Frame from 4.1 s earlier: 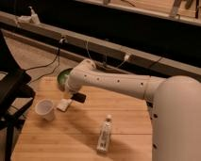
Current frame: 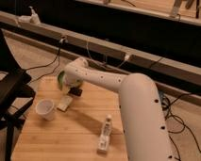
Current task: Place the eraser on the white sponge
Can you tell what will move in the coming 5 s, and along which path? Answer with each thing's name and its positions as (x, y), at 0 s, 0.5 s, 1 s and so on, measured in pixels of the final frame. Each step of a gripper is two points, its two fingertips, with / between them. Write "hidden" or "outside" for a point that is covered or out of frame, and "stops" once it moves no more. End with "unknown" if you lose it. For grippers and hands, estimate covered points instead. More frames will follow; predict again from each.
black eraser: (75, 92) (79, 93) (76, 93) (75, 94) (74, 94) (73, 95) (72, 96) (71, 96) (70, 97) stops
robot's right gripper: (65, 91)/(66, 85) (68, 93)/(69, 87) (65, 92)/(67, 86) (64, 90)/(64, 89) (56, 95)/(56, 92) (56, 98)/(57, 90) (56, 99)/(57, 91) (57, 99)/(58, 91) (57, 100)/(58, 92) (59, 100)/(60, 91) (57, 99)/(59, 92)

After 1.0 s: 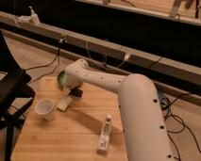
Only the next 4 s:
black eraser: (76, 93) (75, 94) (74, 94) (73, 95) (72, 96) (71, 96) (70, 97) stops
robot's right gripper: (65, 92)/(67, 86) (64, 90)/(64, 89) (56, 95)/(56, 92) (56, 98)/(57, 90) (56, 99)/(57, 91) (57, 99)/(58, 91) (57, 100)/(58, 92) (59, 100)/(60, 91) (57, 99)/(59, 92)

